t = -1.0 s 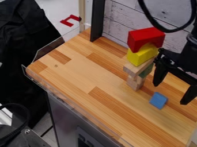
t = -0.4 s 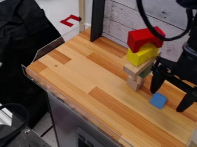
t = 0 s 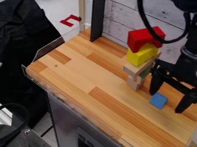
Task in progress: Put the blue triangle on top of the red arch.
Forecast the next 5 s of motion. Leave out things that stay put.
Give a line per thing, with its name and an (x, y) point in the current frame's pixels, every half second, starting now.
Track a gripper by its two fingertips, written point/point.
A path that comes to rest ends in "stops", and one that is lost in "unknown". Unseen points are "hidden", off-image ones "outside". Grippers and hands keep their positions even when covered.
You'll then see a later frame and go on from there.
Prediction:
blue triangle block: (159, 100) (159, 100) (159, 100) (159, 100) (160, 100) (161, 100) (169, 97) (189, 90) (186, 61) (158, 21) (144, 16)
black robot gripper: (152, 94)/(178, 112) (149, 97)/(174, 113) (147, 98)/(171, 112) (149, 98)/(172, 112) (150, 98)/(172, 111) (152, 98)/(169, 108) (161, 95)/(175, 103) (181, 87)/(193, 96) (178, 58)/(188, 67) (147, 20)/(165, 28) (132, 15)/(153, 23)

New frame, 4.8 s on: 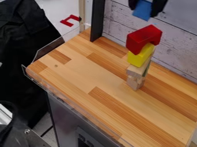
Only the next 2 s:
blue triangle block: (143, 10) (144, 25) (148, 33) stops
black robot gripper: (132, 9)/(152, 17) (133, 25)/(153, 32) (137, 33)/(156, 40) (140, 19)/(166, 28) (143, 5)/(175, 17)

